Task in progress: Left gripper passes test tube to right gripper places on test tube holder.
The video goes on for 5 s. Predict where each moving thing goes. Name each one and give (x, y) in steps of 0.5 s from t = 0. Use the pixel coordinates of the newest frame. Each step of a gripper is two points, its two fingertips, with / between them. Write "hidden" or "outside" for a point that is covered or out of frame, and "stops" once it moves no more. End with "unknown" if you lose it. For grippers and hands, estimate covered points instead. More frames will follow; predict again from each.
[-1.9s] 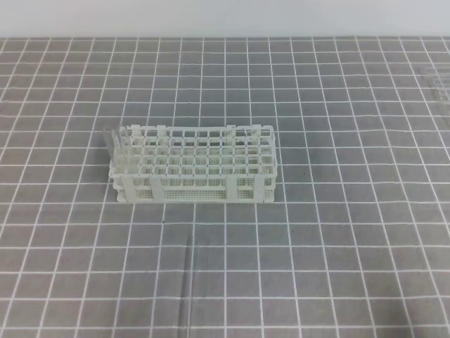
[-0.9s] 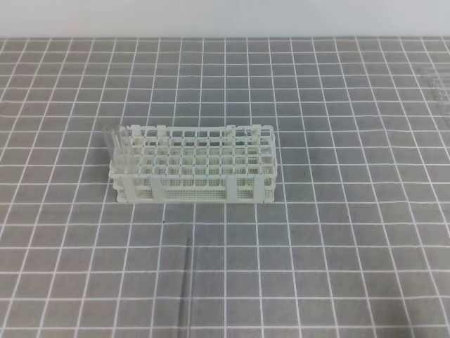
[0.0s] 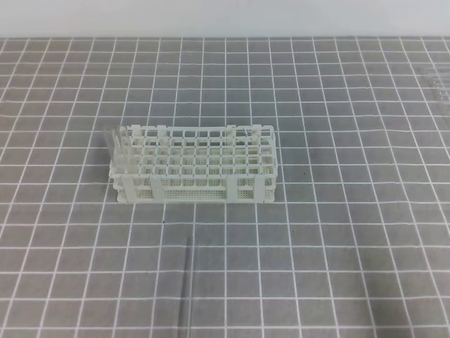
left gripper: outside outside outside (135, 257)/(135, 270) (180, 267)/(183, 289) (193, 278)/(206, 309) (174, 279)/(212, 306) (169, 290)/(208, 313) (168, 291)/(208, 312) stops

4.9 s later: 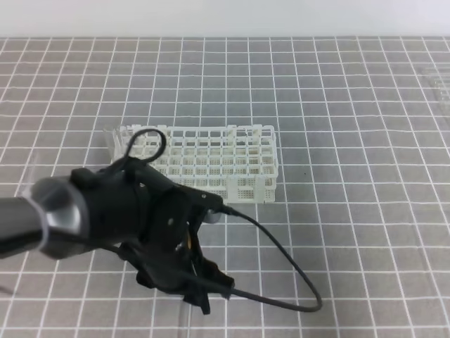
clear glass test tube: (194, 290) (189, 290) (186, 288) (200, 217) (184, 187) (160, 169) (166, 176) (166, 178) (171, 165) (172, 161) (173, 160)
left gripper: (167, 292)/(207, 312) (176, 298)/(194, 309) (172, 301)/(186, 308) (184, 224)/(200, 231) (176, 202)/(193, 210) (159, 182)/(175, 189) (164, 188)/(180, 195) (163, 190)/(179, 199) (167, 181)/(183, 188) (167, 177)/(183, 184) (168, 175)/(184, 182)
right gripper: outside outside outside (449, 258)/(449, 250) (424, 213)/(428, 199) (338, 162)/(344, 149) (265, 141)/(271, 129) (223, 158)/(241, 138) (160, 159)/(206, 117) (130, 141)/(182, 103) (126, 129)/(175, 98)

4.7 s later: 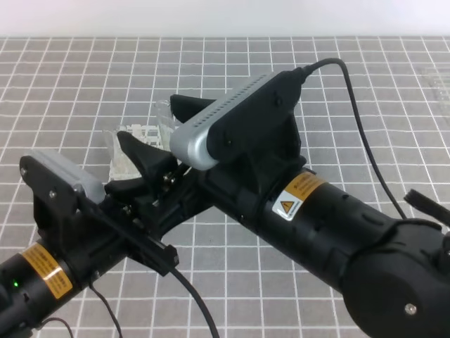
clear glass test tube: (172, 161) (174, 159) (174, 159) (174, 157) (170, 161) (201, 144) (233, 141) (231, 143) (230, 145) (230, 147) (251, 130)
left gripper: (167, 177)/(183, 184) (169, 175)/(185, 182) (169, 173)/(186, 180) (169, 171)/(185, 179) (166, 174)/(185, 180) (155, 161)/(184, 181) (90, 178)/(101, 187) (60, 248)/(72, 257) (43, 296)/(56, 305) (45, 301)/(58, 310) (45, 301)/(58, 310)
right gripper: (120, 134)/(173, 100) (130, 126)/(177, 97) (136, 123)/(174, 101) (147, 116)/(170, 104) (142, 122)/(163, 111) (176, 101)/(195, 92) (207, 99)/(226, 88) (204, 103)/(223, 92) (202, 106)/(221, 94) (201, 107)/(220, 96) (226, 90)/(244, 80)

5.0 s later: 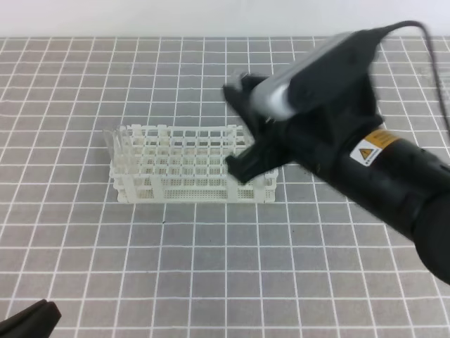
clear glass test tube: (251, 130) (196, 89) (140, 125) (136, 124) (136, 124) (139, 125) (142, 125) (141, 136) (141, 148) (144, 162) (144, 162)
right gripper: (226, 90)/(244, 80) (172, 49)/(189, 40) (115, 94)/(129, 84) (111, 93)/(125, 82) (112, 93)/(126, 82) (117, 94)/(130, 83) (122, 94)/(135, 84) (123, 106)/(135, 96) (123, 116)/(136, 105) (118, 118)/(137, 98) (130, 73)/(142, 56)

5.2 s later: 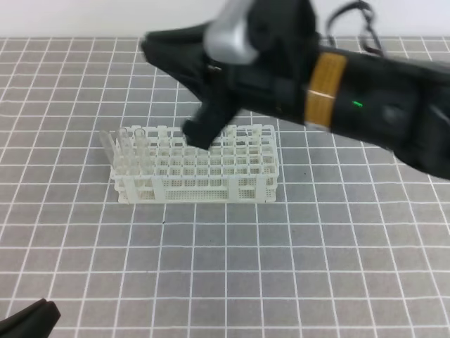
right gripper: (143, 46)/(149, 36) (203, 76)/(209, 68) (351, 142)/(357, 132) outside outside outside outside outside outside outside outside

